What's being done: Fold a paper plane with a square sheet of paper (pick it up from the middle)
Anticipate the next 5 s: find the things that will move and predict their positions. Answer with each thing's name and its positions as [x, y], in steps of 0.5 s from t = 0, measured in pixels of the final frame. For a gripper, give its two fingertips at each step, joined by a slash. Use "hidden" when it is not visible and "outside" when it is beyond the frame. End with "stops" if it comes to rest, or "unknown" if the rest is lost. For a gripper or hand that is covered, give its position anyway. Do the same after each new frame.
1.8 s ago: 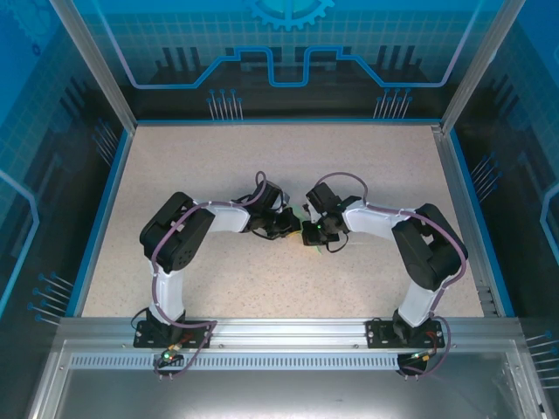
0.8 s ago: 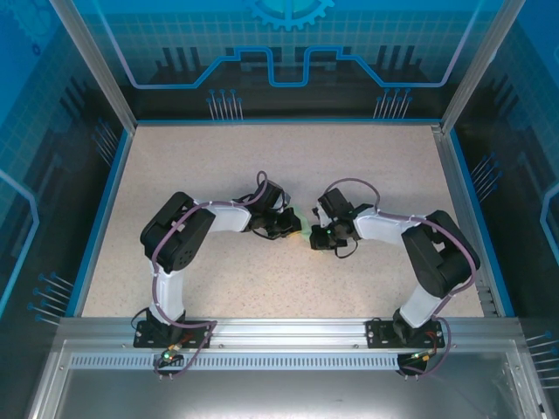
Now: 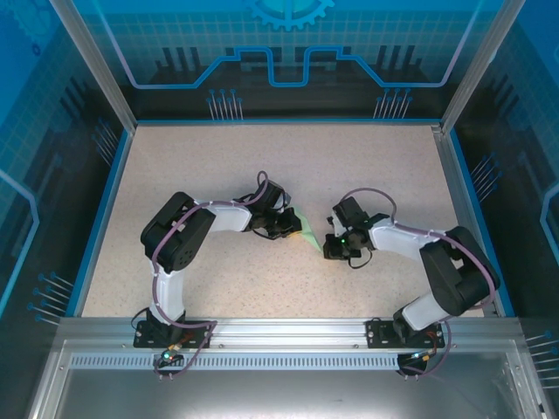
robot's left gripper: [299, 231]/[300, 230] [299, 231]/[300, 230] [299, 231]/[300, 230] [301, 223]/[304, 222] [309, 236]/[311, 235] [308, 237]/[310, 236] [307, 235]/[308, 234] [299, 225]/[300, 224] [297, 224]/[299, 223] [293, 220]/[294, 219] [282, 210]/[284, 209]
robot's right gripper: [327, 255]/[328, 255] [311, 242]/[313, 242] stops

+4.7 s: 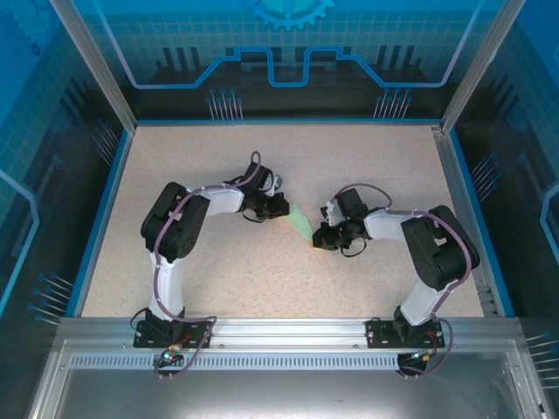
robot's left gripper: [286, 213]/[287, 213] [279, 205]/[281, 205] [264, 193]/[267, 192] [290, 221]/[292, 221] [293, 221]/[295, 220] [295, 220]/[296, 220] [294, 220]/[296, 220] [294, 220]/[296, 220] [294, 220]/[297, 219] [289, 210]/[304, 207] [293, 217]/[313, 214]
robot's right gripper: [313, 246]/[313, 246] [313, 245]/[313, 245] [313, 246]/[313, 246] [306, 230]/[307, 230] [305, 230]/[306, 230] [301, 232]/[302, 232] [302, 237]/[302, 237] [311, 245]/[312, 245] [324, 254]/[325, 255] [341, 226]/[358, 228] [346, 233]/[369, 238]

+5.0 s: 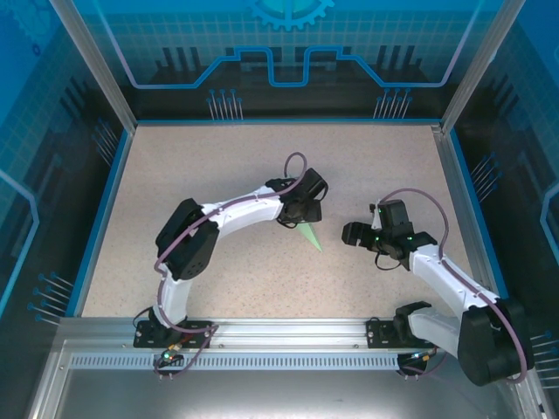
robot's left gripper: [293, 217]/[313, 215] [287, 221]/[301, 219] [289, 223]/[289, 223] [295, 209]/[296, 209] [298, 220]/[298, 220] [292, 229]/[293, 229] stops
robot's right gripper: [346, 233]/[369, 239] [348, 236]/[371, 241] [348, 237]/[371, 242] [345, 235]/[367, 241] [335, 234]/[355, 238] [312, 244]/[325, 245] [302, 241]/[314, 242] [300, 241]/[312, 241] [300, 240]/[312, 240] [302, 244]/[314, 245] [301, 245]/[313, 246]

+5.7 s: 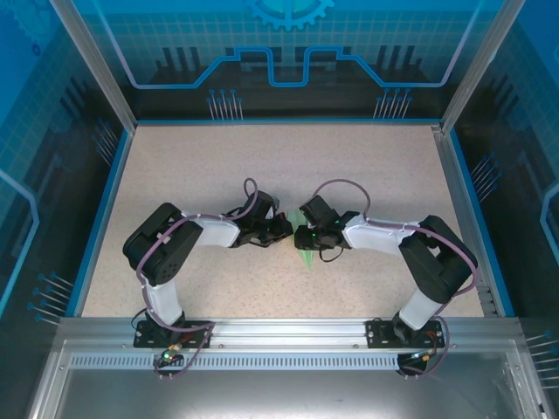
green paper plane: [302, 234] [302, 236] [301, 238] [297, 229] [290, 213] [284, 201] [282, 201] stops
robot's left gripper: [291, 232]/[292, 232] [290, 233]/[292, 233] [265, 224]/[276, 219] [251, 232]/[268, 224] [225, 231]/[250, 218] [217, 238]/[244, 225] [217, 238]/[244, 226] [213, 235]/[241, 222] [184, 203]/[215, 193] [161, 212]/[191, 203] [177, 199]/[206, 196]
robot's right gripper: [299, 242]/[307, 242] [300, 241]/[305, 241] [299, 245]/[304, 245] [300, 245]/[304, 245] [293, 223]/[293, 223] [285, 211]/[286, 211] [281, 211]/[285, 211] [277, 186]/[296, 185] [353, 169]/[387, 175] [387, 200]/[419, 207] [375, 193]/[406, 194]

